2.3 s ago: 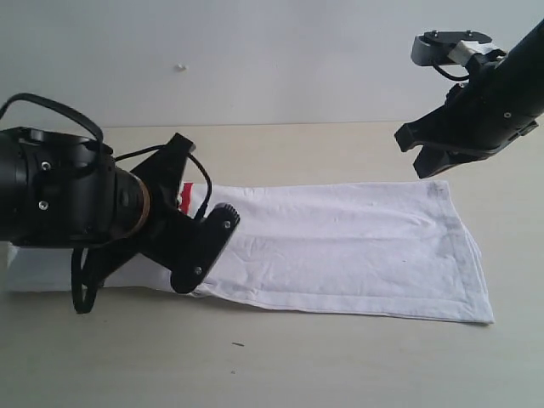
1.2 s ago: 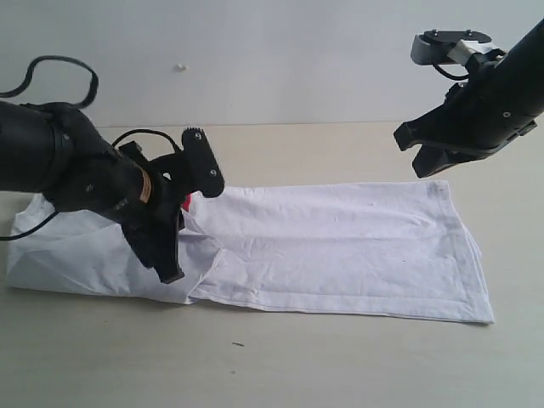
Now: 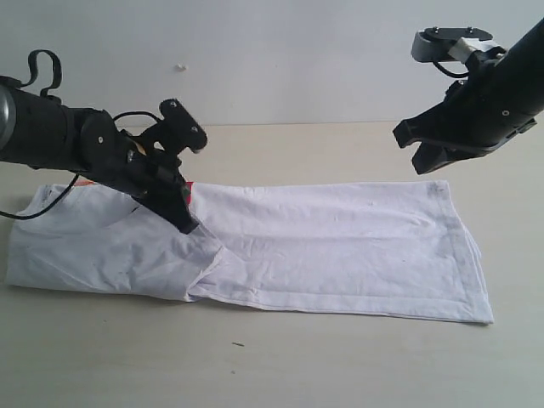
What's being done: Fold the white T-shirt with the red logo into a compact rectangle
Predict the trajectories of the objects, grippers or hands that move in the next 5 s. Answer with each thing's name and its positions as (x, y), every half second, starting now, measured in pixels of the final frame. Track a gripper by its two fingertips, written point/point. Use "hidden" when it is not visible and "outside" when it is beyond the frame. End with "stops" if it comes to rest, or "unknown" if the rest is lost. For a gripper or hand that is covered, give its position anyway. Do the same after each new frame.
white T-shirt with red logo: (251, 247) (251, 247) (251, 246) (251, 245) (251, 245) (251, 245) (251, 245) (251, 245) (262, 239) (297, 233) (342, 240)
robot's left gripper: (188, 196)/(188, 196) (177, 200)/(178, 200) (151, 208)/(151, 208) (137, 171)/(137, 171) (29, 202)/(37, 202) outside/(12, 203) (11, 237)/(47, 217) (31, 244)/(49, 236) (63, 194)/(68, 191) (218, 75)/(223, 73) (414, 133)/(437, 131)
robot's right gripper: (416, 167)/(416, 167) (421, 196)/(421, 196) (402, 220)/(403, 220) (403, 181)/(404, 181) (454, 140)/(455, 140) (451, 177)/(452, 177) (445, 171)/(445, 171) (437, 170)/(437, 170) (439, 164)/(440, 164) (508, 122)/(542, 126) (509, 118)/outside

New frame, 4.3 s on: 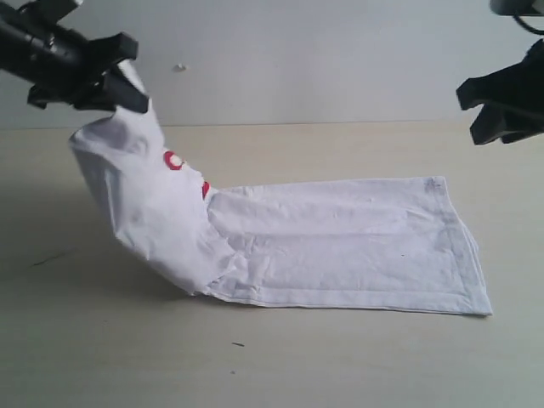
white T-shirt with red logo: (279, 229) (324, 237) (360, 243) (360, 243) (360, 243) (362, 239) (368, 229) (370, 233) (327, 236) (280, 246) (256, 252)
robot's left gripper: (144, 112)/(149, 110) (348, 87)/(354, 85) (376, 118)/(419, 118) (262, 80)/(297, 85) (246, 64)/(275, 68) (234, 116)/(262, 121) (191, 128)/(218, 134) (181, 150)/(208, 156) (140, 123)/(168, 128) (162, 158)/(186, 165) (159, 278)/(180, 289)
robot's right gripper: (471, 137)/(500, 137) (511, 123)/outside (494, 143)/(533, 150) (467, 230)/(505, 241) (429, 232)/(460, 246) (439, 207)/(442, 208) (453, 167)/(464, 168) (436, 208)/(436, 208) (378, 236)/(378, 236) (313, 260)/(313, 260) (336, 233)/(337, 233)

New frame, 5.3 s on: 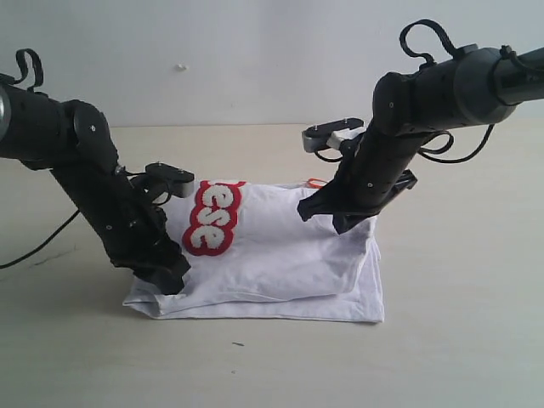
robot's left gripper: (158, 288)/(178, 301) (166, 211)/(188, 225) (171, 233)/(191, 246) (180, 328)/(180, 329) (151, 281)/(152, 281) (158, 257)/(158, 257) (162, 242)/(163, 242) (167, 242)/(168, 242) (162, 254)/(162, 254) (153, 180)/(154, 181) (123, 101)/(124, 102)
robot's right gripper: (338, 227)/(338, 227) (327, 209)/(330, 208) (328, 199)/(332, 198) (342, 204)/(346, 203) (345, 206)/(349, 204) (364, 223)/(367, 221) (367, 241)/(368, 240) (362, 244)/(362, 244) (361, 220)/(362, 220) (366, 153)/(366, 153) (408, 38)/(408, 38)

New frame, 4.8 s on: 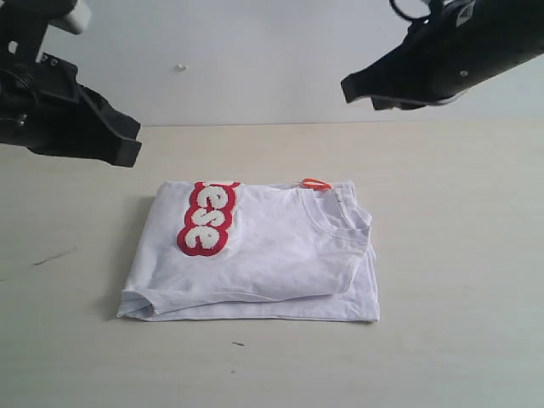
robot's left gripper: (138, 133)/(139, 134) (83, 34)/(84, 34) outside stops
robot's right gripper: (376, 102)/(377, 102) outside outside stops

